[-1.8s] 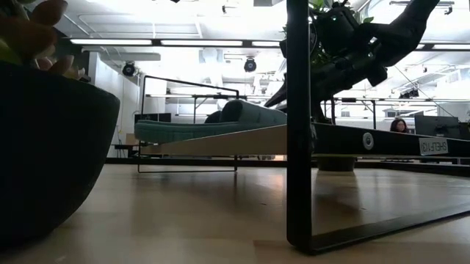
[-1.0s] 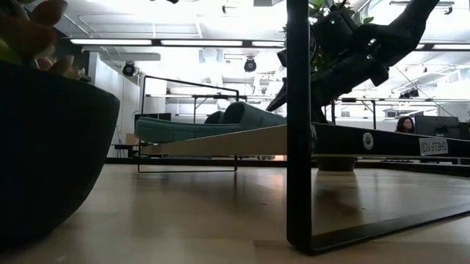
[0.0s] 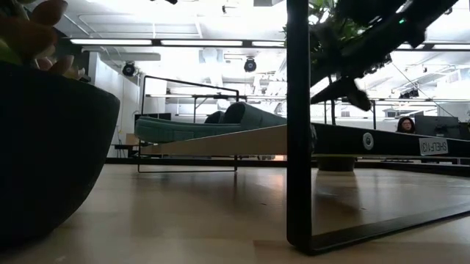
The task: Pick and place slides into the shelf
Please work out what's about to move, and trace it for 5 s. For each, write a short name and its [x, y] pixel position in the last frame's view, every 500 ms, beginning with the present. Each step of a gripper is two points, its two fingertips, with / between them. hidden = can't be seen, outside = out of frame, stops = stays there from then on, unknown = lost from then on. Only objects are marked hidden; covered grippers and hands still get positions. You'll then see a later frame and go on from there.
robot's right gripper: [299, 94]/[305, 103] [351, 71]/[356, 82] [401, 52]/[404, 67] [430, 35]/[429, 53] [459, 35]/[457, 54] outside outside outside outside outside outside

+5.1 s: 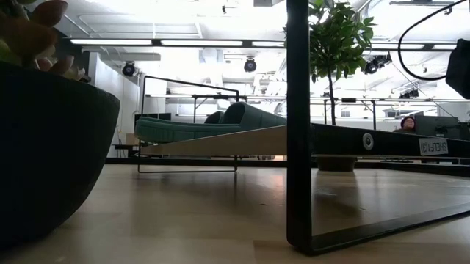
black slide sandal: hidden hidden hidden hidden hidden hidden hidden [464, 22] [460, 12] [457, 3] hidden

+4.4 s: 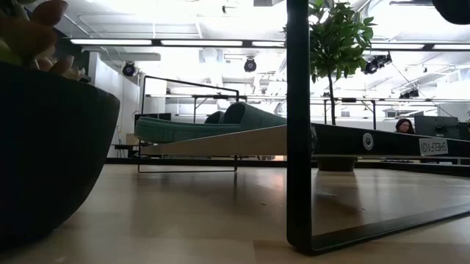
black slide sandal: [457, 3] hidden hidden hidden hidden [371, 1] [345, 3] [303, 6] [288, 13] [292, 34] [292, 56]
robot's right gripper: outside outside outside outside outside outside outside outside outside [276, 6]/[276, 6] [277, 32]/[277, 32]

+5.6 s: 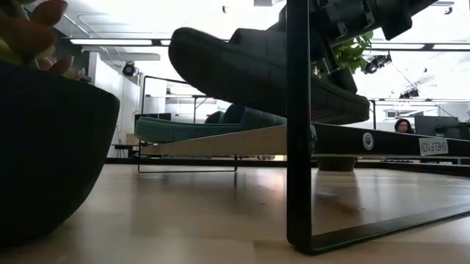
teal slide sandal: [220, 125] [220, 125] [220, 125] [215, 125] [211, 125] stops
black slide sandal: [267, 78] [255, 89] [252, 97] [244, 105] [239, 105] [238, 108] [239, 109] [239, 111] stops
shelf with black metal frame: [297, 141] [297, 141] [297, 141] [284, 141] [271, 141] stops
robot's right gripper: [249, 51]/[249, 51] [238, 64]/[238, 64] [235, 76]/[235, 76] [233, 90]/[233, 90] [224, 83]/[224, 83] [222, 76]/[227, 88] [224, 75]/[229, 88] [223, 74]/[230, 87] [228, 79]/[236, 92] [234, 78]/[243, 91] [238, 72]/[247, 86]

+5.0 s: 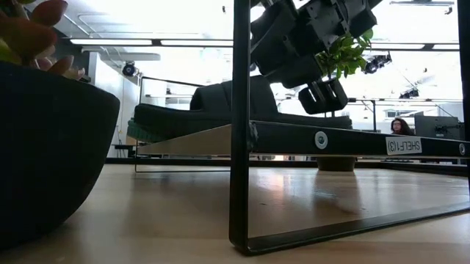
robot's right gripper: [238, 72]/[247, 86] [231, 80]/[240, 93] [228, 85]/[236, 97] [231, 90]/[239, 101] [255, 85]/[263, 96] [260, 35]/[265, 46] [264, 22]/[268, 34] [267, 27]/[272, 38] stops

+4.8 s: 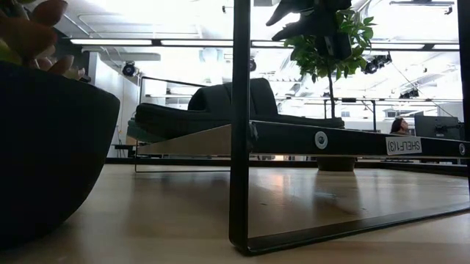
black slide sandal: hidden hidden hidden hidden hidden hidden hidden hidden [179, 1] [195, 4] [232, 4]
robot's right gripper: [269, 27]/[274, 38] [269, 27]/[274, 38] [269, 27]/[274, 38] [269, 27]/[274, 38] [269, 27]/[274, 38] [269, 27]/[274, 38] [270, 26]/[274, 38] outside outside outside outside

